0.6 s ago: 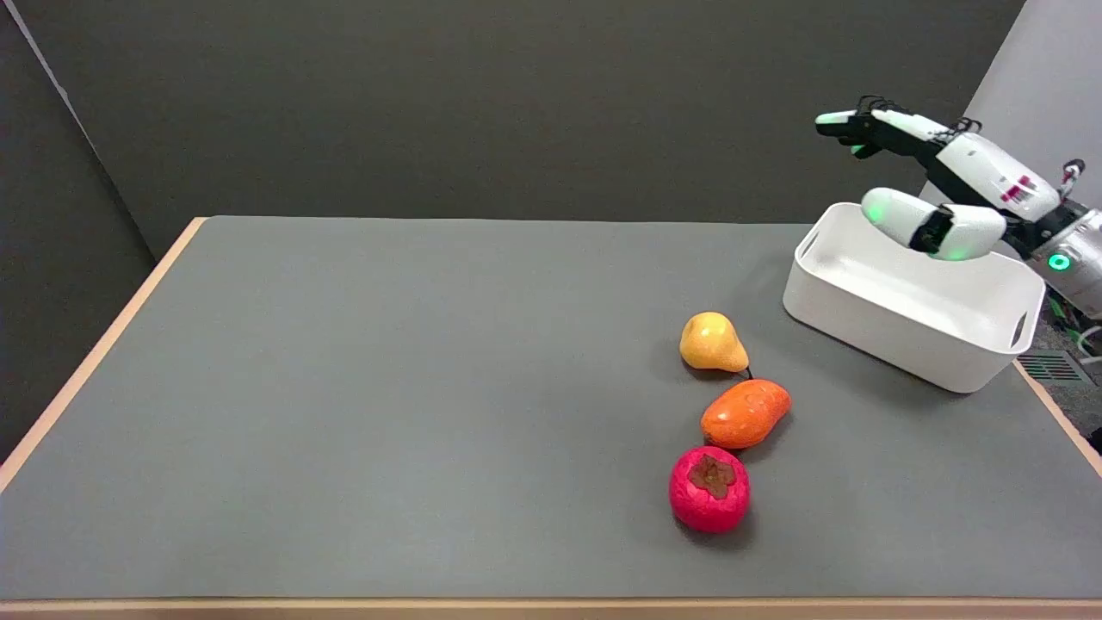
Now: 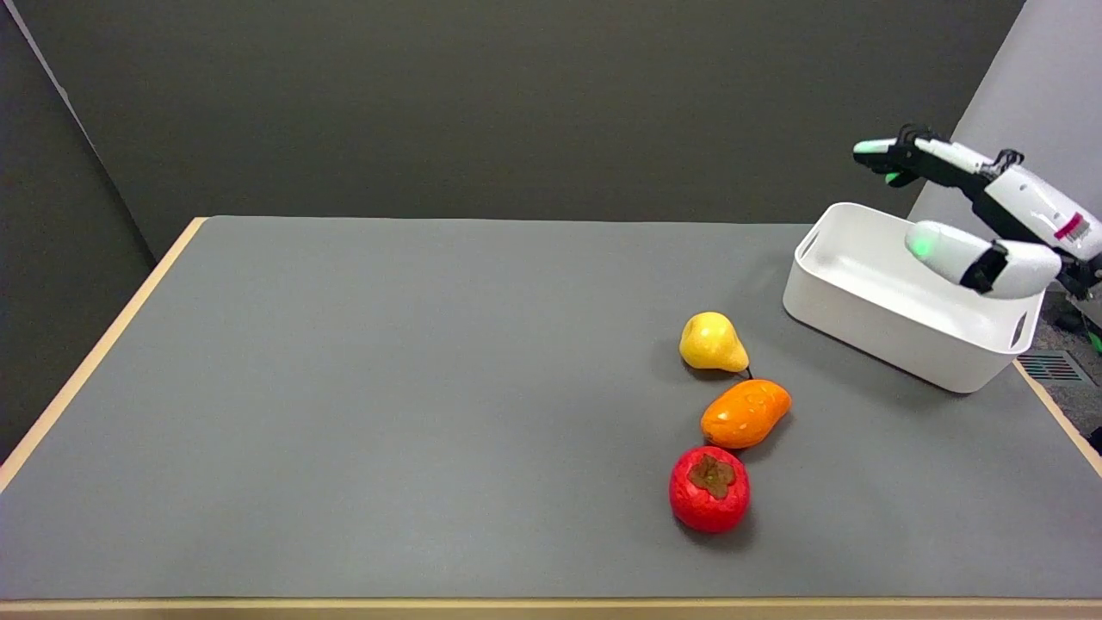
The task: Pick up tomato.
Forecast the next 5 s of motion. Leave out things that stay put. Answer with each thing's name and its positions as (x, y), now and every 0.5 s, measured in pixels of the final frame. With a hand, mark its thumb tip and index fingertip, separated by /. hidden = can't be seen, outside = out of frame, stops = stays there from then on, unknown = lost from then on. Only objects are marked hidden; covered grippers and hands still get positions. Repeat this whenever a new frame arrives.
white robot hand: (909, 236)/(854, 150) (905, 266)/(855, 174) (901, 296)/(856, 198) (880, 363)/(827, 270) (859, 431)/(797, 343) (839, 498)/(768, 415) (794, 511)/(719, 434) (750, 522)/(673, 452) (726, 524)/(649, 462) (727, 527)/(650, 469) (737, 528)/(659, 474)

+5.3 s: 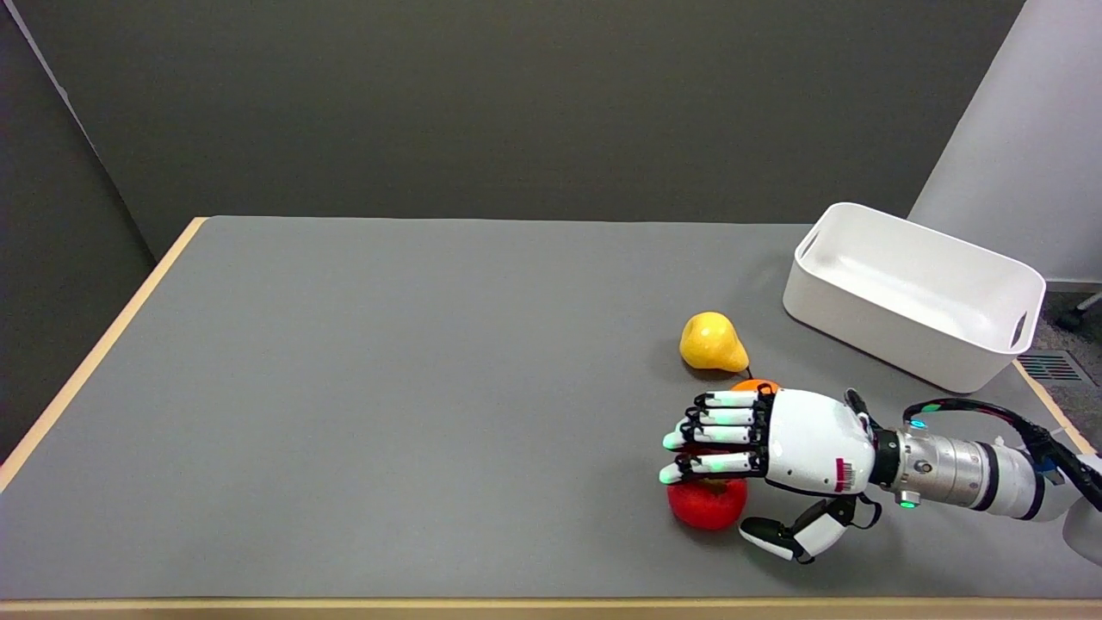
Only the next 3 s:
red tomato: (708, 487) (707, 486) (705, 482) (714, 485) (719, 469) (763, 391) (845, 294)
white robot hand: (740, 529)/(661, 477) (732, 531)/(651, 484) (724, 528)/(654, 489) (729, 539)/(670, 477) (730, 527)/(677, 454) (758, 451)/(730, 362) (820, 353)/(833, 251)

